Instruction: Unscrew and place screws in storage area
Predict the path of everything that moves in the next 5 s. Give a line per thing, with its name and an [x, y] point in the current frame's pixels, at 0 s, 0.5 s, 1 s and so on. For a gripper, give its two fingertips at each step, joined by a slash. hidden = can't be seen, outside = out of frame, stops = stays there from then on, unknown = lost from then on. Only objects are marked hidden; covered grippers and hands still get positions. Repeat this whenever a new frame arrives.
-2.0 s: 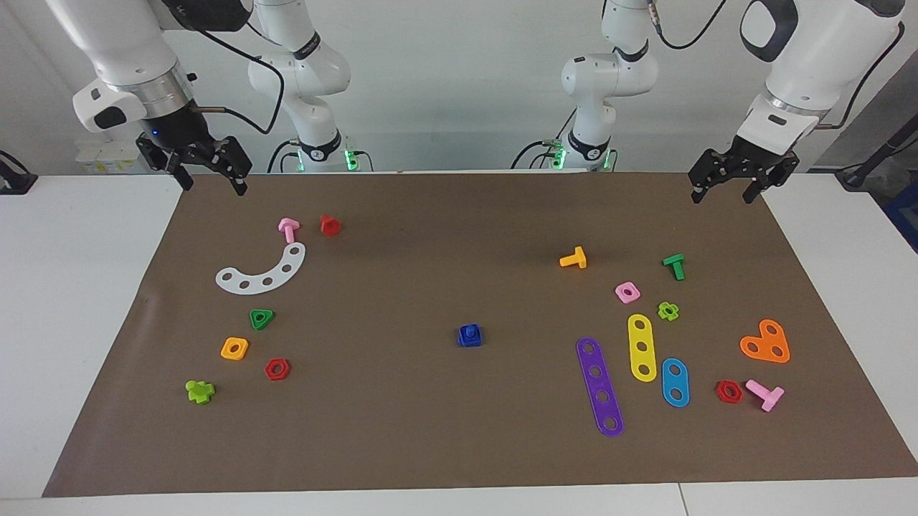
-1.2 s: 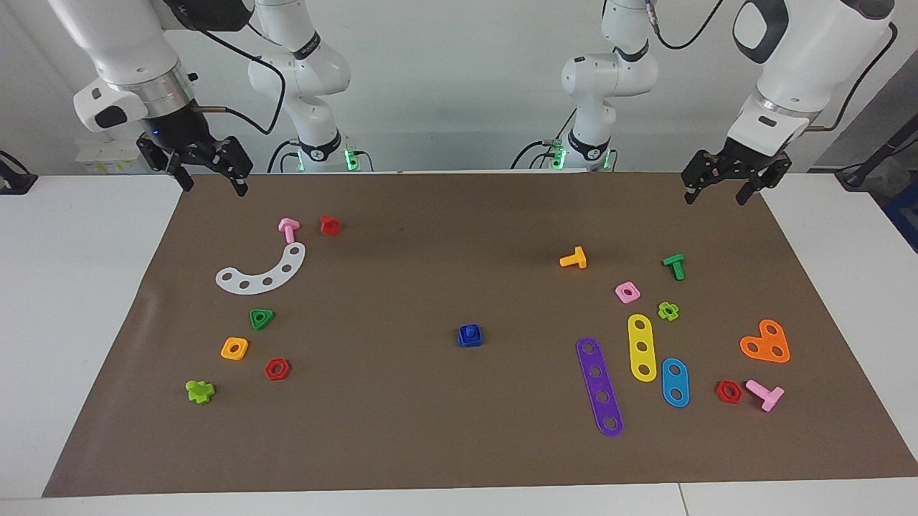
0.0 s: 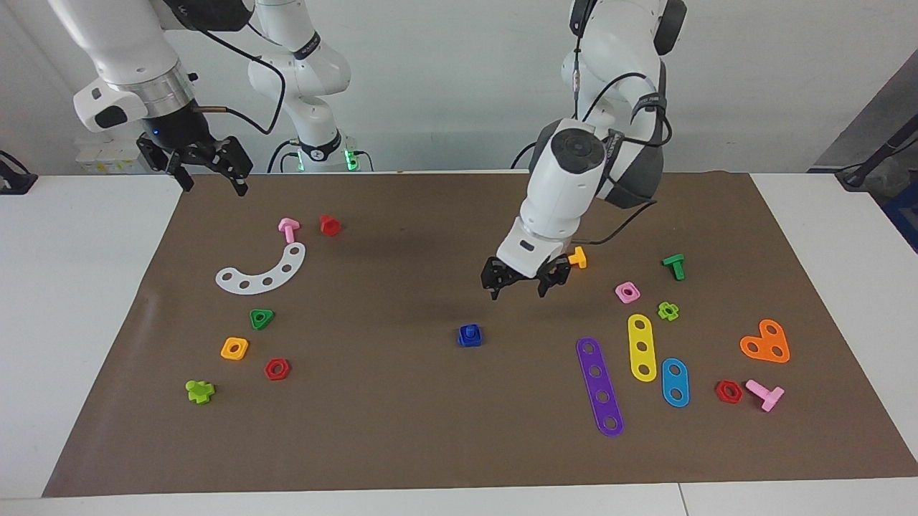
robot's left gripper: [497, 295]/[540, 292] [457, 320]/[498, 319] [452, 331]/[490, 331] [453, 334]/[488, 334] [456, 335]/[488, 335] [457, 335]/[486, 335] [459, 335]/[484, 335] [460, 335]/[482, 335] [461, 336]/[481, 335] [463, 331]/[483, 331] [465, 325]/[485, 324]

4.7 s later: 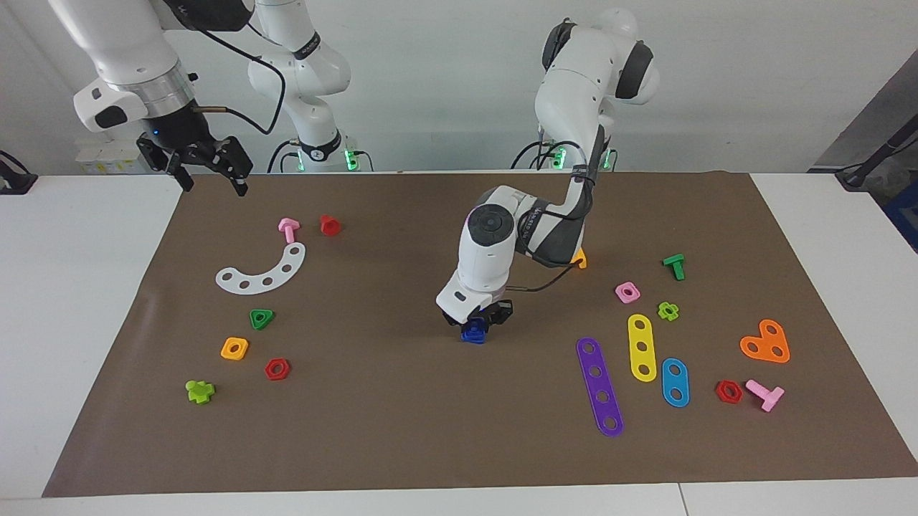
blue square nut: [475, 327] [484, 324] [526, 331] [579, 331] [602, 326] stops
robot's left gripper: [464, 329]/[484, 329] [472, 325]/[492, 324] [516, 331]/[538, 329] [584, 331]/[606, 331] [592, 318]/[612, 321] [589, 306]/[628, 312] [654, 276]/[698, 280] [690, 232]/[736, 234] [697, 201]/[745, 200] [692, 201]/[740, 200] [689, 205]/[736, 204]
robot's right gripper: [191, 187]/[241, 192] [191, 187]/[241, 192] [191, 187]/[241, 192] [191, 187]/[241, 192] [191, 187]/[241, 192] [191, 187]/[241, 192] [190, 187]/[240, 192] [190, 186]/[240, 191] [283, 227]/[332, 229] [424, 294]/[466, 297] [452, 329]/[491, 331]

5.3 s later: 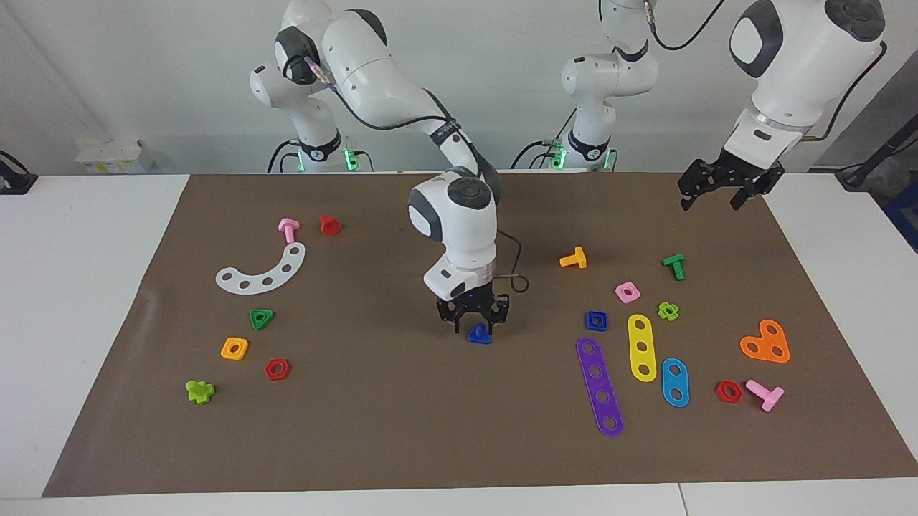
blue triangle-head screw: [479, 334] [479, 334] [479, 334] [479, 334] [473, 336] [456, 340] [349, 322] [299, 313] stops
robot's right gripper: [457, 331]/[489, 332] [467, 327]/[493, 327] [470, 329]/[491, 329] [471, 332]/[489, 332] [476, 334]/[484, 333] [459, 337]/[468, 337] [331, 321]/[341, 321] [289, 311]/[298, 311] [290, 306]/[300, 306] [269, 298]/[310, 297] [190, 201]/[240, 207]

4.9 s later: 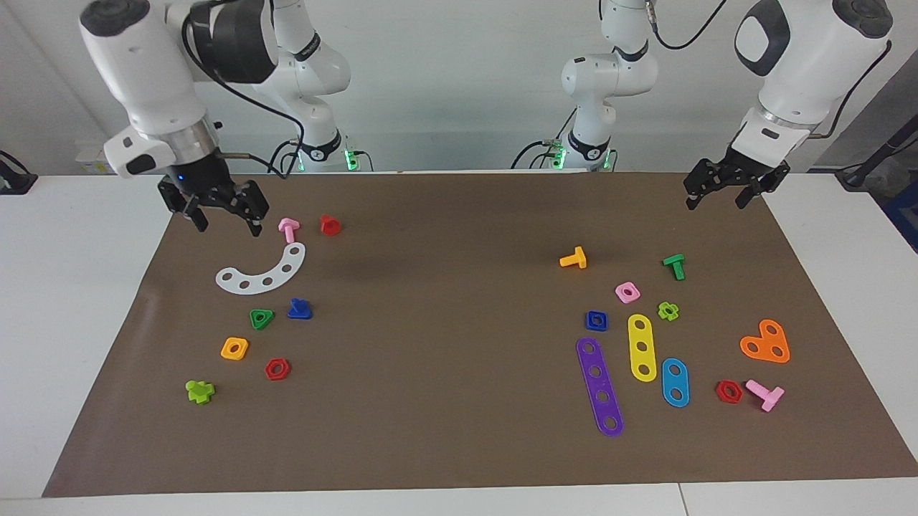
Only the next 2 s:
robot's right gripper: [204, 226]/[255, 231] [170, 177]/[218, 185] [182, 177]/[231, 185] stops

